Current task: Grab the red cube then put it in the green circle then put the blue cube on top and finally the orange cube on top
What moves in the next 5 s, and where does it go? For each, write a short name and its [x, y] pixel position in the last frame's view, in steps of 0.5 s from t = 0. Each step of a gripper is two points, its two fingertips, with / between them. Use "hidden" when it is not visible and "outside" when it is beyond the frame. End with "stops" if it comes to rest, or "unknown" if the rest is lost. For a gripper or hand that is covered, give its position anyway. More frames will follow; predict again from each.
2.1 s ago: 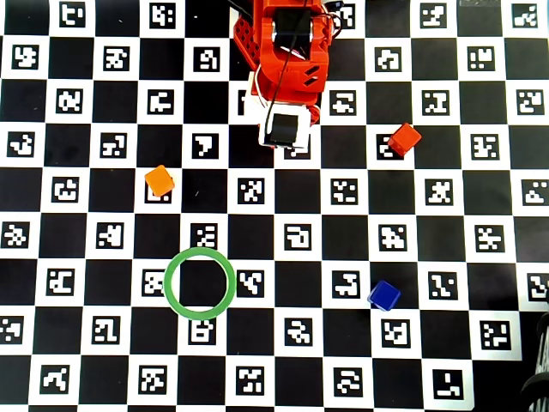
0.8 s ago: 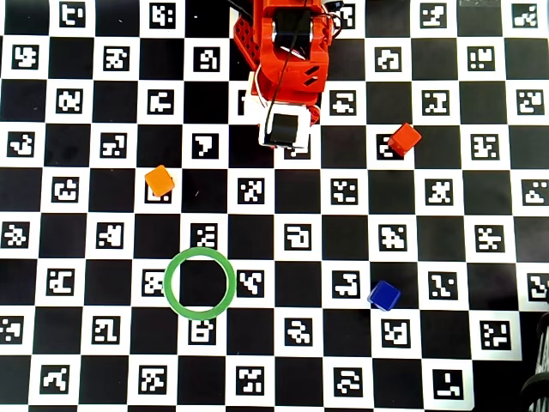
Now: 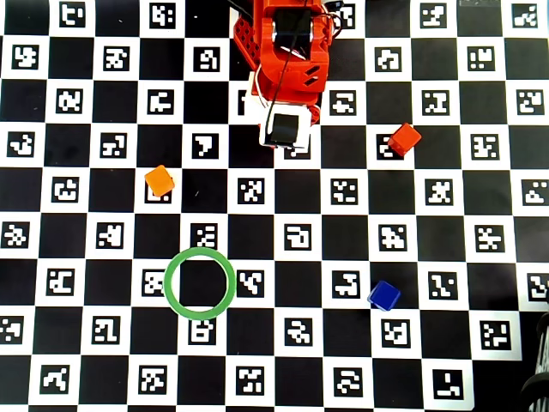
red robot gripper: [283, 137]/[289, 138] [285, 146]/[290, 149] [323, 127]/[326, 150] [368, 119]/[366, 173] [403, 117]/[397, 176] [414, 116]/[415, 177] [407, 120]/[410, 182] [401, 123]/[407, 186] [401, 126]/[416, 188] [399, 126]/[431, 181] [397, 128]/[436, 174]

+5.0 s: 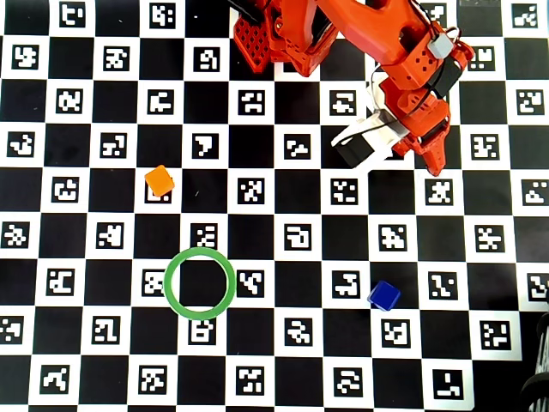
red robot gripper: [397, 128]/[436, 174] [398, 129]/[436, 172] [398, 130]/[422, 159] [380, 145]/[393, 164] [338, 182]/[343, 203] [282, 226]/[281, 247] [233, 255]/[230, 277] [196, 271]/[192, 294] [196, 273]/[192, 296] [196, 273]/[192, 296] [196, 271]/[191, 306]

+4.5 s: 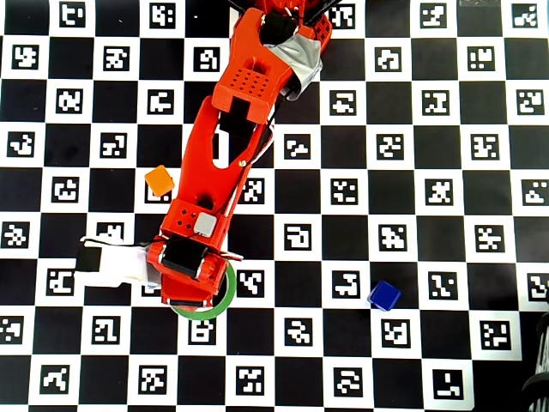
red robot gripper: [196, 273]/[192, 296] [196, 271]/[191, 306] [196, 270]/[191, 315] [254, 258]/[252, 311] [327, 244]/[329, 303] [387, 244]/[393, 306] [395, 258]/[402, 315] [398, 270]/[406, 324] [397, 274]/[402, 330] [394, 278]/[391, 334] [389, 281]/[367, 338]

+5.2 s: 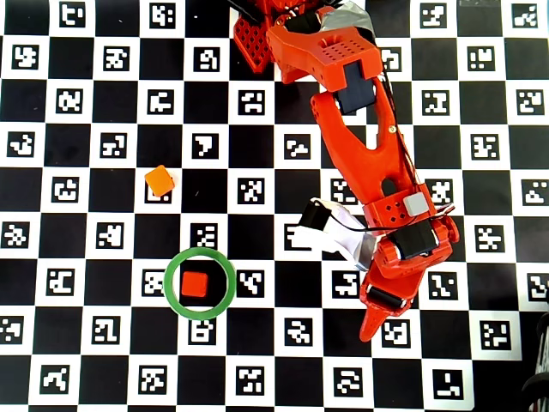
red robot gripper: [389, 282]/[364, 340] [390, 282]/[362, 341] [390, 283]/[372, 328] [375, 282]/[363, 316] [335, 278]/[326, 307] [296, 274]/[289, 297] [243, 255]/[238, 277] [219, 276]/[214, 298] [211, 278]/[207, 300] [203, 280]/[199, 303] [198, 281]/[193, 305]

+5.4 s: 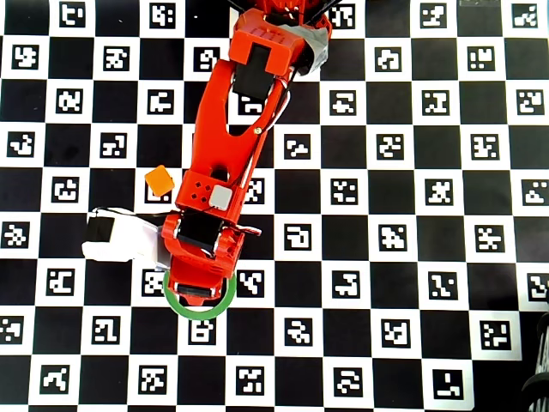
red robot gripper: [199, 281]/[195, 305] [200, 275]/[193, 324] [201, 261]/[191, 317] [203, 217]/[191, 277] [192, 191]/[180, 251] [177, 172]/[167, 229] [168, 162]/[160, 216] [169, 166]/[151, 215] [170, 169]/[133, 210] [171, 172]/[122, 201] [170, 173]/[130, 194]

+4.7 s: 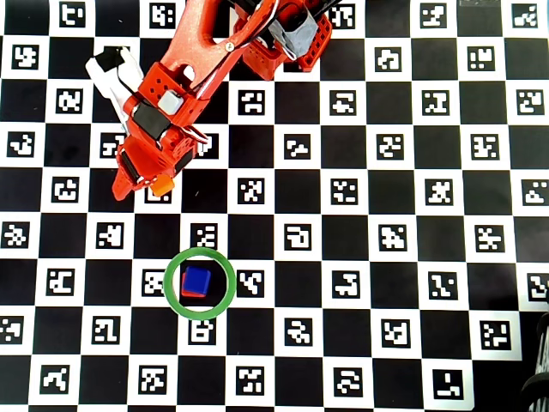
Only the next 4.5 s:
red robot gripper: [171, 173]/[118, 197] [170, 174]/[138, 191] [170, 177]/[148, 193] [178, 213]/[163, 233] [190, 262]/[186, 285] [195, 275]/[190, 299] [193, 279]/[187, 304] [191, 278]/[185, 303] [190, 277]/[182, 310] [189, 276]/[177, 340]

